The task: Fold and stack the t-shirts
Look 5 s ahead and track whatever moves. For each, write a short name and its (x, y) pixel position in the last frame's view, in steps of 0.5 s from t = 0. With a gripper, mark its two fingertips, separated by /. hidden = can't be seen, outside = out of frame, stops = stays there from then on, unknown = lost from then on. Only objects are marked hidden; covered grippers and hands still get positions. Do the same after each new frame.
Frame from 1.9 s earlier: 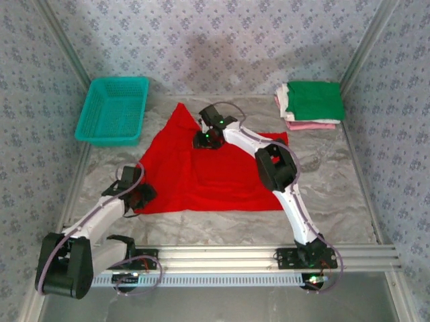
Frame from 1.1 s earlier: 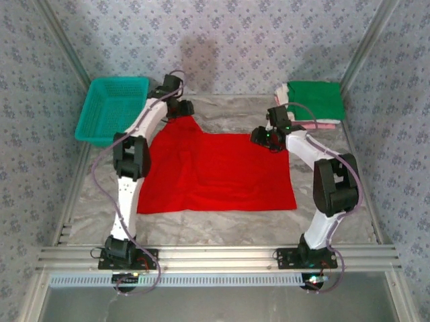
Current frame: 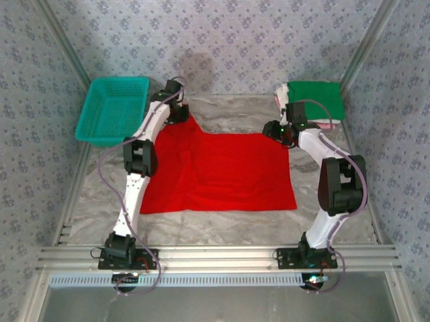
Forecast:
robot's left gripper: (185, 120)/(185, 120) (189, 99)/(189, 99) (185, 120)/(185, 120) (178, 126)/(178, 126) (171, 137)/(171, 137) (165, 138)/(165, 138) (169, 139)/(169, 139) (170, 139)/(170, 139) (168, 130)/(168, 130) (164, 118)/(164, 118) (158, 134)/(158, 134)
robot's right gripper: (266, 131)/(275, 136) (280, 132)/(289, 138) (278, 131)/(287, 137) (283, 133)/(283, 133) (286, 131)/(287, 132) (282, 124)/(290, 128) (272, 125)/(281, 130) (270, 127)/(271, 128) (273, 126)/(274, 126) (285, 118)/(285, 118) (288, 123)/(289, 123)

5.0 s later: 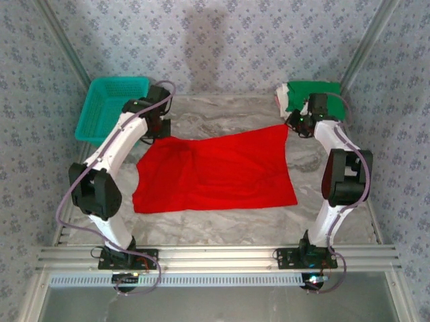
red t-shirt: (216, 172) (218, 170) (219, 171) (217, 176) (216, 179) stops
robot's left gripper: (158, 134)/(158, 134) (166, 116)/(166, 116) (159, 141)/(159, 141) (163, 151)/(163, 151) (164, 174)/(175, 175) (155, 156)/(166, 154) (175, 166)/(188, 166) (174, 171)/(176, 171) (164, 173)/(171, 173) (170, 175)/(176, 176) (167, 177)/(167, 177)
robot's right gripper: (288, 122)/(289, 123) (294, 113)/(294, 113) (294, 127)/(294, 127) (295, 133)/(295, 133) (294, 156)/(300, 161) (284, 148)/(292, 152) (273, 151)/(282, 155) stops

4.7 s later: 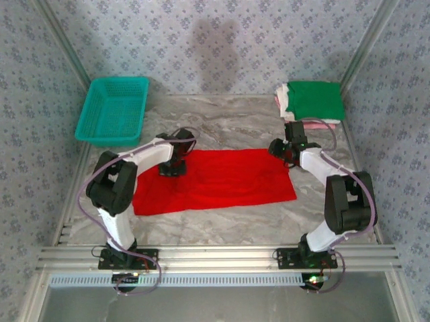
red t-shirt: (214, 180) (213, 180) (213, 180) (212, 182) (212, 182) (216, 176) (220, 170) (217, 168) (215, 168) (216, 167) (217, 163)
robot's left gripper: (171, 175)/(172, 175) (166, 179)/(166, 179) (149, 192)/(149, 192) (145, 195)/(149, 194) (151, 162)/(152, 162) (162, 167)/(163, 167) (189, 129)/(189, 128) (200, 106)/(201, 106) (182, 136)/(182, 136) (185, 134)/(185, 134) (207, 114)/(207, 114)
robot's right gripper: (273, 149)/(282, 153) (273, 149)/(282, 153) (273, 149)/(282, 153) (272, 145)/(281, 149) (267, 154)/(267, 155) (272, 159)/(273, 159) (267, 180)/(267, 181) (254, 182)/(254, 182) (231, 147)/(232, 147) (232, 155)/(233, 155) (237, 151)/(237, 151)

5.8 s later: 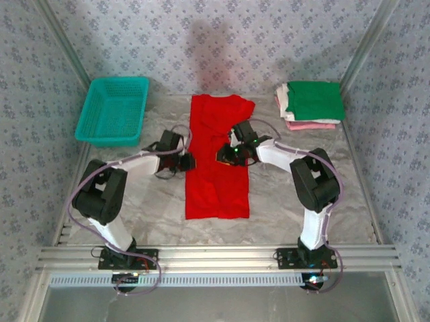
robot's left gripper: (194, 164)/(195, 164) (193, 192)/(193, 192) (186, 207)/(186, 207) (187, 207)/(187, 207) (187, 206)/(187, 206) (185, 209)/(185, 209) (186, 209)/(186, 209) (186, 209)/(186, 209) (186, 208)/(186, 208) (186, 209)/(186, 209) (176, 217)/(177, 217)
robot's right gripper: (218, 159)/(222, 160) (209, 161)/(214, 163) (208, 161)/(213, 163) (204, 161)/(208, 162) (204, 161)/(209, 163) (207, 160)/(212, 162) (207, 160)/(213, 163) (207, 161)/(208, 162) (210, 153)/(210, 153) (213, 156)/(217, 157) (220, 170)/(224, 172)

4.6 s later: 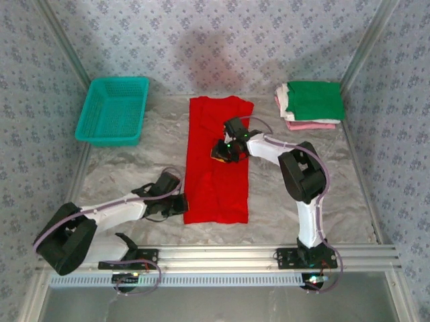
red t-shirt: (218, 158) (216, 161) (214, 164) stops
robot's left gripper: (186, 209)/(186, 209) (174, 216)/(177, 215) (175, 224)/(182, 221) (179, 226)/(186, 223) (181, 224)/(187, 221) (177, 225)/(184, 222) (171, 228)/(180, 224) (179, 222)/(184, 220) (177, 225)/(184, 222) (179, 224)/(179, 224) (183, 221)/(183, 221)
robot's right gripper: (213, 156)/(218, 158) (223, 174)/(228, 176) (237, 216)/(247, 217) (238, 218)/(248, 221) (235, 219)/(244, 221) (228, 220)/(237, 222) (229, 223)/(238, 225) (225, 220)/(232, 222) (225, 222)/(236, 224) (232, 223)/(233, 223) (240, 223)/(241, 223)

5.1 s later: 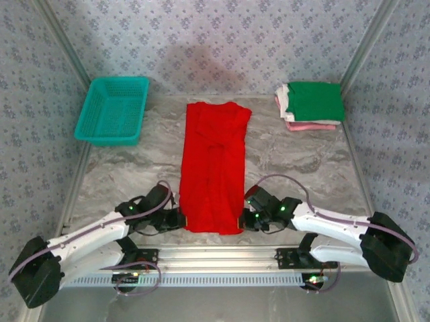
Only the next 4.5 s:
red t-shirt: (215, 167) (215, 164) (214, 150) (214, 144) (214, 141) stops
robot's left gripper: (186, 224)/(186, 224) (188, 213)/(188, 213) (181, 175)/(181, 175) (186, 150)/(186, 150) (182, 129)/(188, 126) (186, 147)/(192, 146) (192, 165)/(194, 164) (195, 162)/(197, 161) (200, 171)/(200, 171) (193, 173)/(195, 172)
robot's right gripper: (240, 226)/(241, 226) (241, 219)/(242, 219) (241, 172)/(242, 173) (237, 151)/(237, 151) (235, 131)/(241, 134) (237, 144)/(238, 144) (232, 164)/(233, 164) (238, 163)/(239, 163) (234, 167)/(234, 167) (237, 173)/(238, 173)

